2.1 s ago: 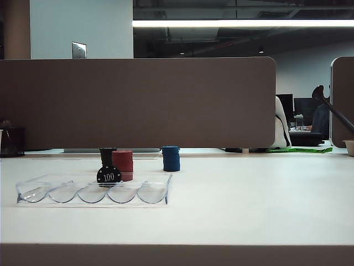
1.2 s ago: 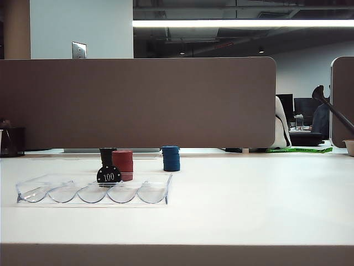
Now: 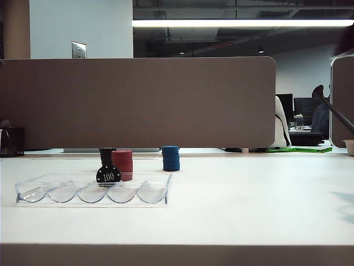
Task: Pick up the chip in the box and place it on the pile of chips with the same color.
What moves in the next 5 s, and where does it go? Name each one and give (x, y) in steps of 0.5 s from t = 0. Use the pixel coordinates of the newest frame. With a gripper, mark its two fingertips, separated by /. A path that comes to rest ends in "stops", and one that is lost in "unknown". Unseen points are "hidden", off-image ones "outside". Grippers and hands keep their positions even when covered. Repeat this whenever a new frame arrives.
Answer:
robot's left gripper: outside/(1, 67) (33, 96)/(34, 96) (33, 96)/(34, 95) (41, 85)/(42, 85) (55, 108)/(55, 108) (78, 118)/(78, 118) (80, 113)/(79, 113) (100, 125)/(98, 125) (104, 138)/(100, 138) (109, 147)/(105, 148) (111, 148)/(106, 150)
robot's right gripper: (330, 53)/(330, 53) (247, 80)/(247, 80) (237, 68)/(237, 68) (230, 83)/(230, 83) stops

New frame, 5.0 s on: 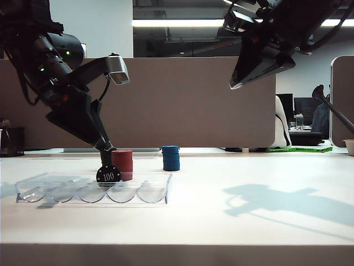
robot's left gripper: (111, 149)/(106, 150) (113, 155)/(109, 157) (115, 163)/(111, 165) (117, 161)/(114, 163) (118, 164)/(115, 166) (117, 169)/(115, 171) (117, 170)/(115, 171) (116, 170)/(115, 171) (116, 170)/(115, 171) stops

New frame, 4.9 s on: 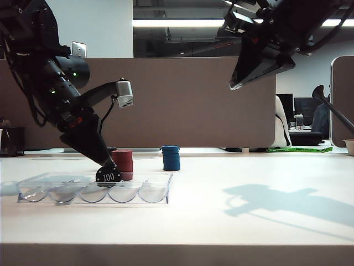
black poker chip marked 100: (108, 177) (108, 178) (116, 144) (120, 98) (93, 103) (106, 121) (107, 131) (108, 138) (107, 138) (103, 140) (104, 142)
robot's left gripper: (114, 168)/(114, 168) (114, 169)/(113, 169) (119, 134)/(119, 134) (118, 87)/(118, 86) (87, 97)/(88, 96) (101, 118)/(101, 117) (102, 123)/(103, 122) (102, 134)/(103, 133) (102, 135)/(102, 134) (99, 135)/(100, 134) (99, 138)/(99, 137)
robot's right gripper: (230, 85)/(230, 85) (230, 86)/(230, 86) (230, 86)/(230, 86) (230, 86)/(230, 86) (229, 85)/(229, 85) (228, 86)/(228, 86) (228, 86)/(228, 86) (228, 90)/(228, 90) (228, 90)/(228, 90) (228, 90)/(228, 90) (227, 98)/(227, 98)

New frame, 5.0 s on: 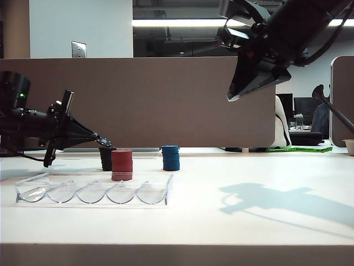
robot's left gripper: (98, 138)/(99, 137) (102, 138)/(102, 137) (101, 139)/(102, 137) (99, 142)/(100, 140) (98, 142)/(98, 141) (100, 143)/(101, 142) (99, 145)/(101, 140) (95, 127)/(96, 124) (78, 71)/(79, 70) (48, 47)/(49, 46) (10, 23)/(12, 22)
robot's right gripper: (227, 97)/(227, 97) (227, 99)/(227, 99) (227, 99)/(227, 99) (227, 99)/(227, 99) (227, 99)/(227, 99) (227, 99)/(227, 99) (227, 99)/(227, 99) (231, 97)/(231, 97) (268, 42)/(268, 42) (333, 27)/(333, 27) outside

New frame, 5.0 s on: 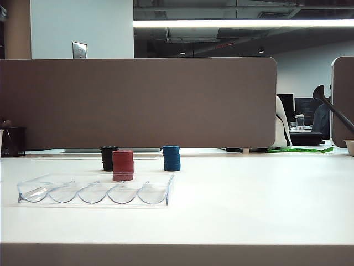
robot's left gripper: (7, 18)/(8, 17) outside outside outside outside outside outside outside outside stops

